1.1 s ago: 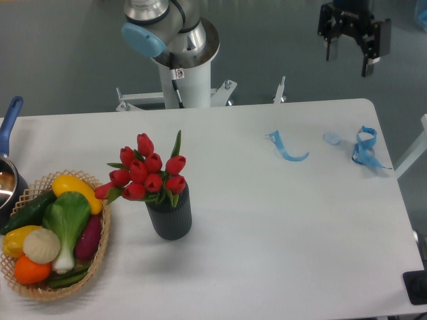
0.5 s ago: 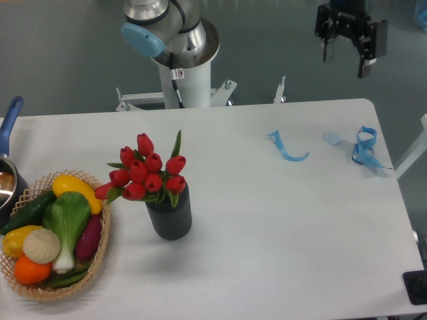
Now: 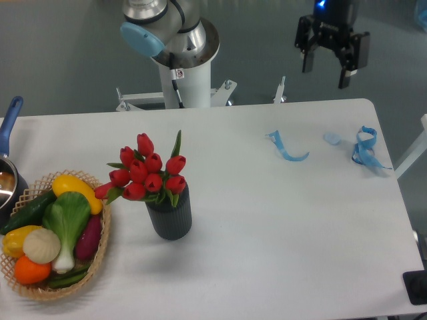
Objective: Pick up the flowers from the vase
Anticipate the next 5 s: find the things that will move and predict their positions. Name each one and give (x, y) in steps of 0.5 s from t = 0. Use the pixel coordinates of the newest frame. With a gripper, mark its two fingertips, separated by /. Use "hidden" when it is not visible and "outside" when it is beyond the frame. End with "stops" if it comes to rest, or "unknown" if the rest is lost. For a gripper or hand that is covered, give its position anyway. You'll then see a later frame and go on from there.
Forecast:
red tulip bouquet: (149, 176) (149, 176) (149, 176) (149, 176) (149, 176) (149, 176) (148, 177) (147, 178) (146, 178) (147, 174) (143, 154)
gripper: (339, 88)/(305, 74) (291, 121)/(256, 103) (249, 150)/(216, 128) (216, 171)/(188, 144) (189, 180)/(164, 151) (176, 194)/(153, 164) (168, 199)/(147, 169) (162, 200)/(147, 178) (157, 195)/(150, 186) (160, 193)/(153, 184) (154, 176)/(145, 167)

